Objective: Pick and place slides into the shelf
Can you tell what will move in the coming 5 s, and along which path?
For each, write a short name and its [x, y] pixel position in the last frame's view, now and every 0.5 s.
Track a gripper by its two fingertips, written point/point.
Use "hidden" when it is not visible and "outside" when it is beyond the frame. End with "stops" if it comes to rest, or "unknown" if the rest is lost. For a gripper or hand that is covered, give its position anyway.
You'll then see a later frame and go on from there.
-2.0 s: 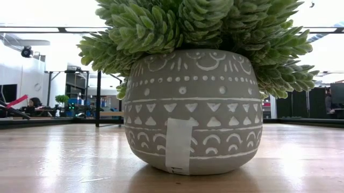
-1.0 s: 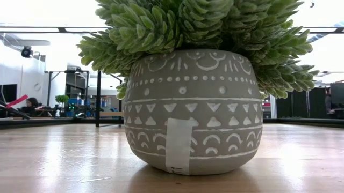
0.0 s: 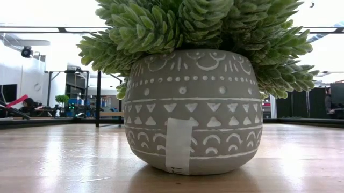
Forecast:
teal slide sandal: hidden hidden hidden hidden [8, 97] [26, 59] [48, 36] [67, 28] [92, 35] [106, 43] hidden
left gripper: outside outside outside outside outside [30, 50]/[37, 43] [70, 36]/[78, 31] [97, 33]/[103, 29] [111, 37]/[116, 34] [122, 43]/[128, 40] [129, 46]/[134, 43]

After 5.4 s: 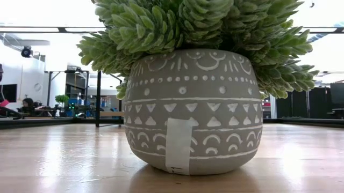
teal slide sandal: hidden hidden hidden hidden hidden [125, 80] [124, 85] [123, 89] [122, 93] [121, 96] [121, 101]
left gripper: [134, 48]/[140, 45] [137, 53]/[142, 49] [137, 58]/[142, 55] [135, 65]/[140, 62] [134, 73]/[139, 70] [133, 79]/[137, 76] [131, 84]/[135, 80] [130, 88]/[134, 85] [128, 92]/[132, 89] [127, 95]/[131, 92] [125, 99]/[130, 96]

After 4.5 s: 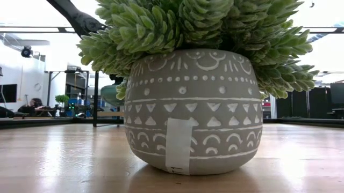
teal slide sandal: [121, 96] [121, 101] stops
left gripper: [127, 95]/[131, 92] [125, 99]/[130, 96] [125, 100]/[129, 97] [125, 100]/[130, 97] [125, 100]/[130, 97] [123, 100]/[131, 97] [118, 99]/[132, 97] [118, 97]/[133, 95] [119, 95]/[135, 93] [121, 93]/[136, 91] [125, 84]/[140, 81]

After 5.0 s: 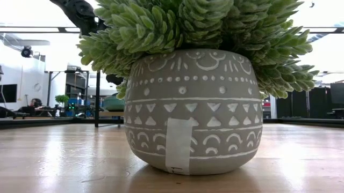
left gripper: [125, 84]/[140, 81] [125, 51]/[141, 48] [124, 35]/[141, 31] outside outside outside outside outside outside outside outside

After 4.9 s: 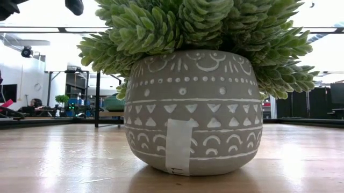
left gripper: outside outside outside outside [80, 1]/[72, 0] [83, 8]/[75, 4] [83, 27]/[77, 23] [83, 46]/[79, 41] [84, 62]/[81, 58] [87, 76]/[84, 72] [89, 91]/[86, 87]
right gripper: outside outside outside outside outside outside outside outside [268, 31]/[271, 27] [271, 56]/[275, 53] [277, 81]/[280, 78]

